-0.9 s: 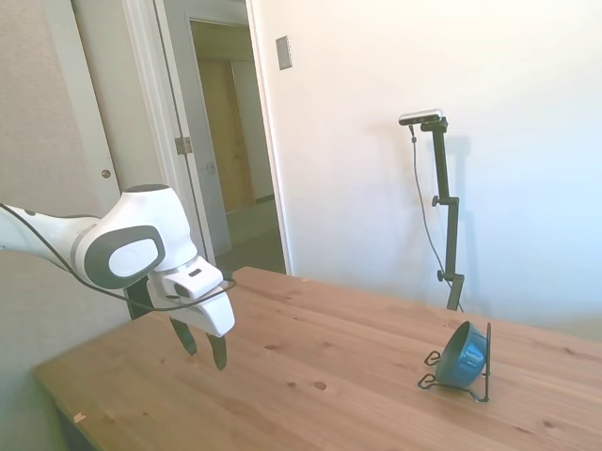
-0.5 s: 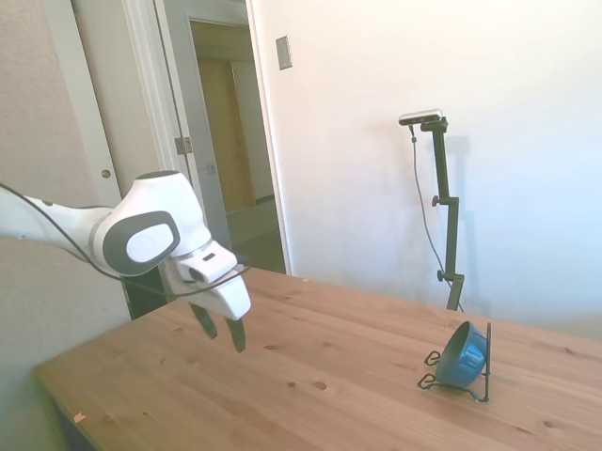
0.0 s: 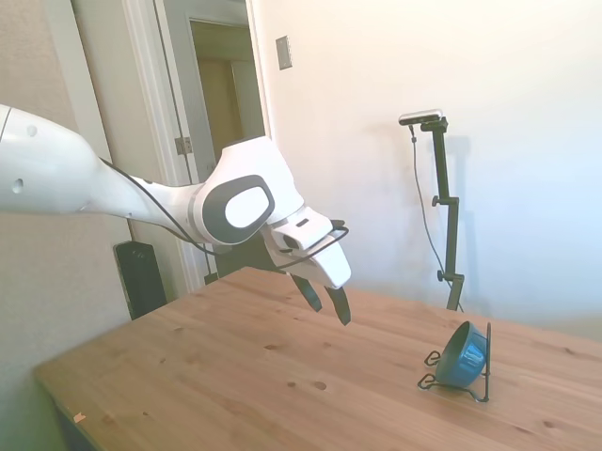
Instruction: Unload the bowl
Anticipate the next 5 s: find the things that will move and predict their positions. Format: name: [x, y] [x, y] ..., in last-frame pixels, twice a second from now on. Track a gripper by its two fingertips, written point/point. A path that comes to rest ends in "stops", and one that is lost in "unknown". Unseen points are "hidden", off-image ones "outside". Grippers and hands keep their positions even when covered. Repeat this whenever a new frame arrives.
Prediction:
blue bowl: [461, 356] [461, 356] [461, 356] [461, 356] [461, 356] [461, 356] [461, 356] [422, 345] [374, 330] [325, 316] [317, 331]
gripper: [343, 318]/[318, 306] [401, 321]/[376, 311] [451, 332]/[424, 322] [469, 349]/[441, 338] [481, 355]/[452, 345] [486, 356]/[458, 346] [480, 358]/[469, 354] [473, 354]/[472, 354] [432, 317]/[432, 317] [344, 315]/[344, 315] [331, 334]/[331, 334]

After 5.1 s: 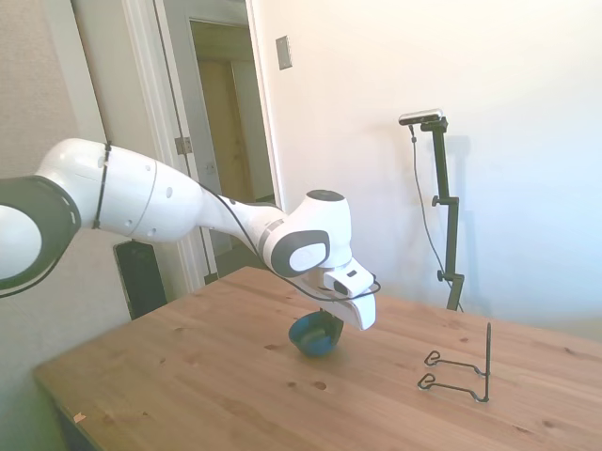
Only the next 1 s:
gripper: [333, 337]/[333, 337] [343, 338]/[343, 338] [361, 323]/[349, 317]

